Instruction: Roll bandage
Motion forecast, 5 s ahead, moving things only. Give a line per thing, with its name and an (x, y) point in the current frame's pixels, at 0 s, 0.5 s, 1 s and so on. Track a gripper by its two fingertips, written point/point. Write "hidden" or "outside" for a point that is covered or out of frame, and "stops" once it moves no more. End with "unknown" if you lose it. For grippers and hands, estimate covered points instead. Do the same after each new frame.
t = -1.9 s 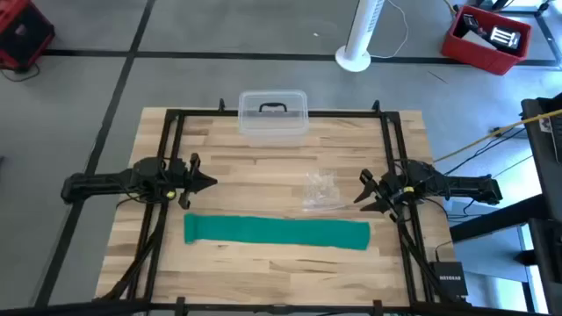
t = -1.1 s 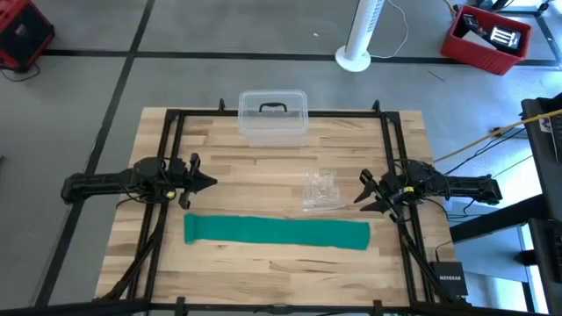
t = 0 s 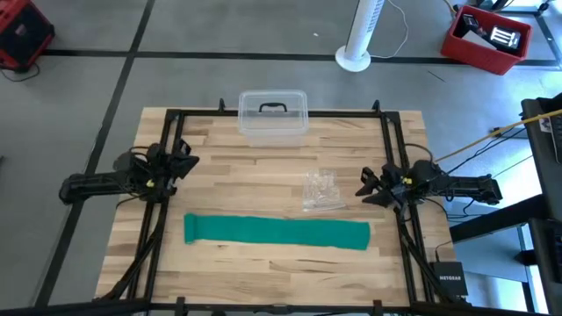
green bandage: (277, 231) (277, 231) (277, 231) (277, 230) (279, 230) (280, 229) (287, 228) (298, 228) (309, 227) stops
robot's left gripper: (202, 160)/(202, 161) (216, 186)/(216, 186) (192, 221)/(193, 221) (181, 226)/(191, 230) (184, 226)/(194, 229) (193, 214)/(195, 216) (242, 174)/(243, 177) (285, 181)/(285, 185) (291, 189)/(291, 193) stops
robot's right gripper: (361, 200)/(355, 194) (356, 188)/(352, 183) (350, 194)/(347, 188) (349, 195)/(347, 188) (347, 196)/(343, 185) (351, 187)/(348, 178) (349, 181)/(346, 171) (327, 182)/(324, 169) (298, 186)/(298, 175) (295, 189)/(294, 181) (295, 186)/(295, 185)

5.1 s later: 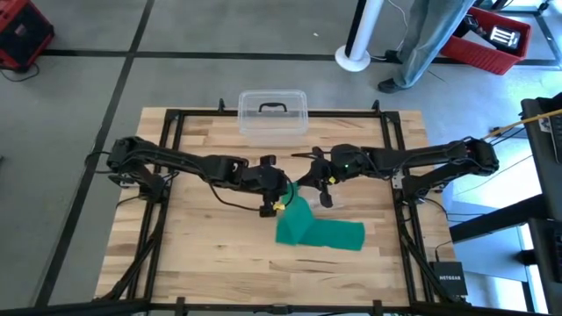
clear plastic bag: (322, 190) (322, 190) (322, 190) (322, 190) (322, 190) (308, 196) (301, 200) (294, 205) (294, 206) (292, 212) (291, 206)
robot's left gripper: (286, 184)/(286, 191) (273, 177)/(273, 187) (274, 187)/(275, 195) (273, 199)/(273, 207) (273, 206)/(274, 214) (287, 197)/(286, 205) (293, 194)/(292, 203) (293, 195)/(292, 204) (292, 201)/(290, 209) (292, 209)/(291, 213) (291, 193)/(291, 193)
robot's right gripper: (297, 185)/(297, 184) (324, 167)/(324, 167) (331, 186)/(332, 180) (329, 202)/(334, 192) (325, 199)/(328, 195) (311, 203)/(311, 201) (307, 205)/(307, 202) (303, 211)/(303, 208) (301, 212)/(301, 209) (298, 214)/(297, 211) (316, 209)/(314, 198)

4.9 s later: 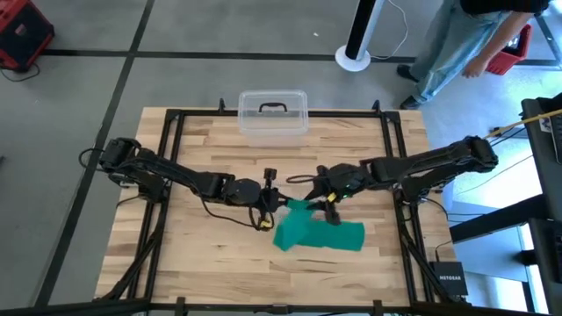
green bandage: (312, 229) (310, 214) (312, 212) (313, 198) (313, 191) (311, 197) (305, 189) (300, 182) (294, 178) (291, 175) (293, 185)
clear plastic bag: (293, 208) (283, 200) stops
robot's left gripper: (292, 200)/(292, 200) (290, 167)/(290, 167) (290, 167)/(290, 167) (281, 139)/(281, 139) (281, 134)/(281, 134) (272, 151)/(272, 151) (270, 136)/(270, 136) (273, 148)/(273, 148) (266, 133)/(266, 133) (269, 136)/(270, 136) (274, 153)/(274, 153)
robot's right gripper: (307, 211)/(306, 202) (323, 191)/(323, 177) (303, 198)/(301, 185) (302, 205)/(302, 204) (305, 211)/(305, 210) (314, 199)/(313, 181) (317, 195)/(316, 178) (321, 176)/(323, 159) (311, 190)/(311, 174) (299, 190)/(298, 175) (291, 186)/(290, 180)

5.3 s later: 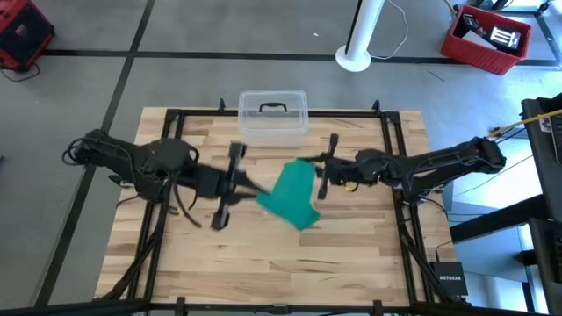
green bandage: (292, 195) (296, 191) (297, 168) (292, 157) (287, 148) (284, 167) (288, 197) (290, 208) (288, 200) (293, 195) (295, 192)
robot's left gripper: (269, 197)/(269, 197) (276, 218)/(276, 218) (276, 178)/(276, 178) (264, 147)/(264, 147) (252, 131)/(252, 131) (248, 154)/(248, 155) (252, 202)/(252, 202) (262, 173)/(263, 173) (264, 161)/(264, 161) (265, 159)/(265, 159) (268, 172)/(268, 172)
robot's right gripper: (298, 159)/(298, 158) (303, 143)/(303, 142) (303, 149)/(304, 149) (303, 175)/(303, 174) (302, 178)/(302, 166) (310, 179)/(313, 161) (312, 161)/(316, 145) (289, 189)/(289, 171) (275, 185)/(275, 178) (282, 179)/(282, 179) (287, 167)/(287, 167)

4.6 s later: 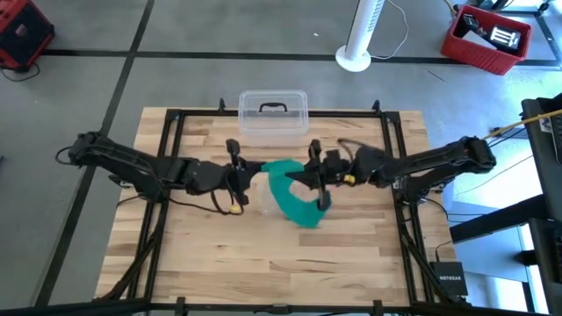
green bandage: (294, 194) (295, 192) (293, 187) (289, 185) (289, 190) (290, 190) (290, 191) (293, 197) (290, 193) (291, 187) (284, 184)
robot's left gripper: (265, 163)/(266, 164) (268, 173)/(268, 173) (262, 149)/(262, 149) (264, 144)/(264, 144) (267, 159)/(267, 159) (269, 161)/(269, 161) (270, 163)/(270, 163) (269, 186)/(269, 186) (267, 221)/(267, 221) (257, 193)/(257, 193) (254, 165)/(254, 165)
robot's right gripper: (286, 174)/(286, 173) (289, 164)/(289, 164) (286, 184)/(286, 183) (279, 189)/(279, 189) (281, 185)/(283, 173) (300, 190)/(299, 170) (288, 197)/(287, 183) (284, 178)/(284, 176) (282, 152)/(283, 152) (284, 166)/(284, 166) (292, 198)/(292, 197)

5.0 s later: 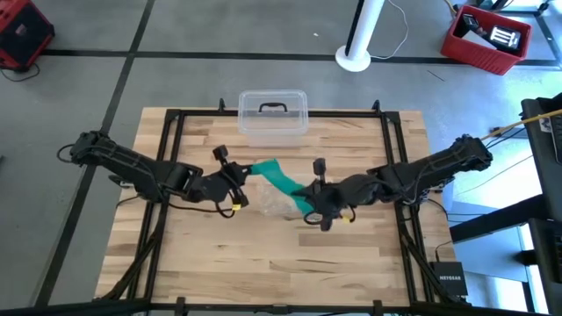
green bandage: (284, 184) (283, 186) (288, 191) (293, 197) (292, 204) (291, 206) (292, 207) (292, 208) (290, 210) (293, 209) (298, 200)
robot's left gripper: (254, 165)/(254, 165) (258, 164)/(258, 164) (258, 162)/(259, 163) (258, 165)/(258, 165) (259, 174)/(259, 174) (261, 177)/(261, 177) (261, 177)/(261, 177) (262, 179)/(262, 179) (262, 182)/(262, 183) (261, 182)/(261, 183) (250, 172)/(250, 173)
robot's right gripper: (292, 198)/(292, 197) (296, 214)/(295, 195) (297, 208)/(299, 188) (303, 182)/(307, 163) (289, 200)/(287, 182) (280, 210)/(276, 194) (286, 203)/(286, 203) (297, 194)/(296, 188) (287, 218)/(278, 204) (290, 207)/(290, 207) (301, 198)/(301, 197)

